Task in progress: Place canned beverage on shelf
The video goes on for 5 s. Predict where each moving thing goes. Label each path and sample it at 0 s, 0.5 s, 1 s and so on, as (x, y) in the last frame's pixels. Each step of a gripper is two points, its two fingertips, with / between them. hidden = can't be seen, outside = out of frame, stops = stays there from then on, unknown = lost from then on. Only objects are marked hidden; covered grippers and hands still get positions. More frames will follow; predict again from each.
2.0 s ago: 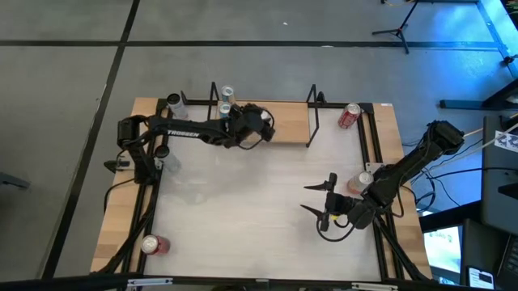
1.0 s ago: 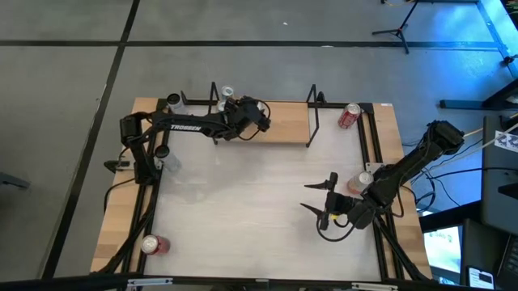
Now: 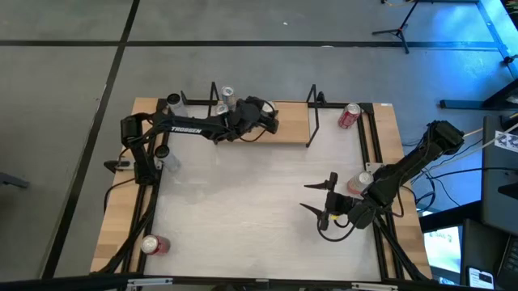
white and pink can: (267, 114) (265, 116) (262, 117) (260, 118) (259, 117) (258, 116) (254, 111) (250, 106) stops
robot's left gripper: (264, 103)/(276, 110) (264, 110)/(275, 117) (257, 109)/(269, 116) (254, 104)/(267, 112) (267, 125)/(275, 140) (271, 126)/(278, 141) (261, 113)/(271, 126) (254, 110)/(264, 122) (270, 129)/(277, 144) (273, 189)/(271, 208) (273, 192)/(271, 211)
robot's right gripper: (300, 203)/(304, 186) (300, 203)/(304, 186) (300, 203)/(304, 186) (300, 203)/(304, 186) (300, 203)/(304, 186) (300, 203)/(304, 186) (300, 202)/(304, 185) (300, 202)/(304, 185) (302, 205)/(305, 188) (337, 193)/(341, 177) (352, 195)/(359, 180)

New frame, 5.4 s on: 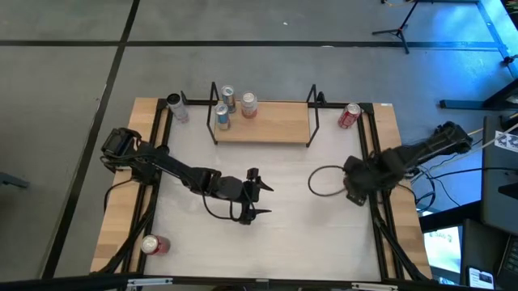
white and pink can: hidden hidden hidden hidden (321, 183) (302, 182) (295, 181) stops
robot's left gripper: (273, 191)/(271, 210) (273, 191)/(271, 210) (273, 191)/(271, 210) (274, 191)/(272, 210) (265, 194)/(264, 212) (254, 198)/(254, 215) (255, 198)/(255, 216) (260, 193)/(263, 210) (274, 185)/(281, 201) (286, 180)/(296, 194) (290, 176)/(300, 189)
robot's right gripper: (353, 189)/(362, 174) (358, 186)/(368, 169) (359, 188)/(368, 171) (355, 185)/(360, 173) (323, 181)/(324, 168) (302, 184)/(299, 171) (298, 187)/(295, 168) (314, 190)/(314, 168) (319, 180)/(327, 161) (316, 171)/(327, 155) (311, 171)/(322, 156)

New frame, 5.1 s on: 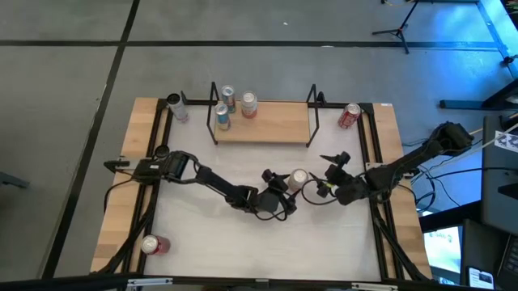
white and pink can: (296, 180) (293, 181) (290, 181) (287, 182) (287, 184) (276, 167) (265, 150) (258, 139) (251, 128) (248, 123) (248, 122)
robot's left gripper: (290, 175)/(300, 188) (291, 174)/(301, 187) (291, 173)/(301, 186) (290, 171)/(301, 184) (290, 176)/(298, 187) (278, 155)/(289, 166) (249, 134)/(261, 141) (245, 122)/(257, 128) (243, 119)/(255, 123) stops
robot's right gripper: (309, 172)/(320, 156) (306, 171)/(317, 155) (299, 176)/(308, 159) stops

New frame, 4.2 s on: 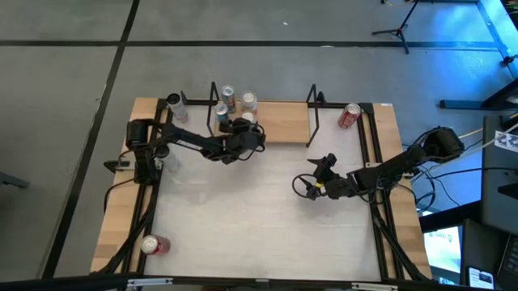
robot's left gripper: (243, 117)/(256, 121) (244, 115)/(256, 119) (245, 116)/(257, 120) (245, 116)/(260, 122) (246, 114)/(260, 121) (243, 103)/(259, 111) (235, 135)/(246, 151) (201, 138)/(213, 150) (172, 141)/(187, 150) (169, 137)/(183, 148) (170, 139)/(182, 152)

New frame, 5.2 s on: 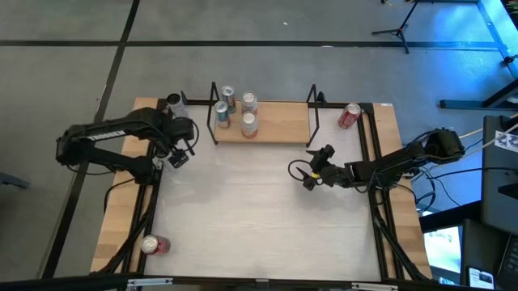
tall white can with black top: (168, 158) (168, 158) hidden (168, 158) hidden hidden hidden hidden hidden (236, 192) (234, 190)
robot's left gripper: (167, 144)/(178, 157) (165, 145)/(175, 158) (159, 155)/(170, 168) (164, 158)/(172, 168) (193, 162)/(200, 172) (225, 172)/(230, 184) (235, 178)/(240, 190) (229, 184)/(234, 195) (234, 181)/(239, 195) (237, 180)/(240, 194) (220, 167)/(224, 183)
robot's right gripper: (296, 167)/(306, 152) (295, 168)/(304, 152) (294, 168)/(304, 152) (294, 168)/(304, 152) (292, 170)/(301, 154) (290, 175)/(296, 158) (290, 175)/(297, 158) (290, 175)/(297, 158) (290, 175)/(297, 158) (290, 175)/(297, 158) (287, 187)/(290, 168)

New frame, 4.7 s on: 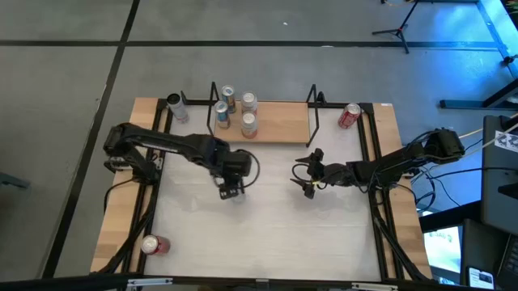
tall white can with black top: (236, 192) (233, 189) (232, 188) hidden hidden (241, 178) (259, 193) (265, 202) (265, 197) (268, 192) (274, 164)
robot's left gripper: (230, 169)/(234, 185) (217, 172)/(222, 187) (221, 168)/(232, 176) (224, 172)/(236, 180) (222, 177)/(233, 185) (228, 178)/(235, 186) (258, 193)/(260, 205) (269, 198)/(266, 210) (270, 196)/(267, 209) (267, 186)/(267, 205) (254, 186)/(257, 203)
robot's right gripper: (290, 179)/(295, 161) (281, 190)/(284, 171) (277, 190)/(280, 171) (277, 190)/(281, 172) (277, 190)/(281, 172) (277, 191)/(281, 172) (277, 201)/(277, 181) (277, 211)/(270, 188) (269, 209)/(263, 192) (266, 197)/(264, 182) (266, 167)/(270, 154)

